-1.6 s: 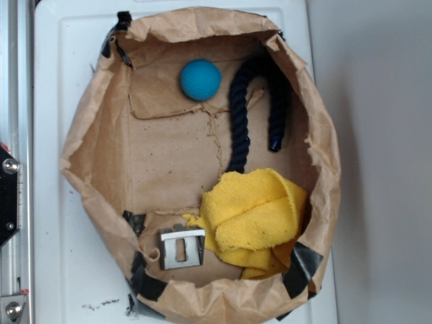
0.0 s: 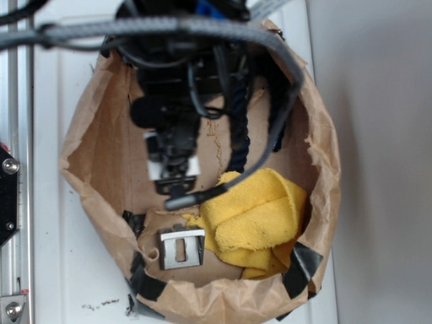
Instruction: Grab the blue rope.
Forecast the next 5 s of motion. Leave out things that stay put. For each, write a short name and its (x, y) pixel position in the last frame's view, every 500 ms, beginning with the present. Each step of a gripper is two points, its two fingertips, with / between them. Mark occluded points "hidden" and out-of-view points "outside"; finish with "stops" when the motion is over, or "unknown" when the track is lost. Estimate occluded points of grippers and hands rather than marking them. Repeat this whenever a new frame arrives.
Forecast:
black robot gripper: (158, 88)/(169, 146) (187, 87)/(201, 143) (191, 86)/(213, 138) (190, 99)/(225, 136) (187, 115)/(227, 142) (185, 118)/(222, 150) (199, 136)/(243, 159) (206, 136)/(249, 155) (219, 142)/(258, 158) (226, 152)/(256, 164) (228, 160)/(248, 169)

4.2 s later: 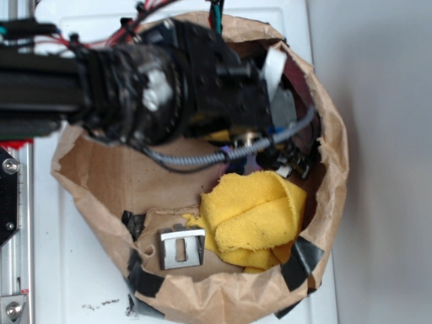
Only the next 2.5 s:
dark blue rope: (251, 116) (251, 117) (249, 119) (236, 122) (213, 122) (192, 120)
yellow cloth: (252, 220) (252, 220) (252, 220) (255, 207) (230, 196) (204, 187)
black robot gripper: (225, 148)/(261, 161) (227, 155)/(253, 166) (228, 162)/(242, 169) (214, 146)/(228, 151) (191, 131)/(206, 138) (171, 119)/(187, 128)

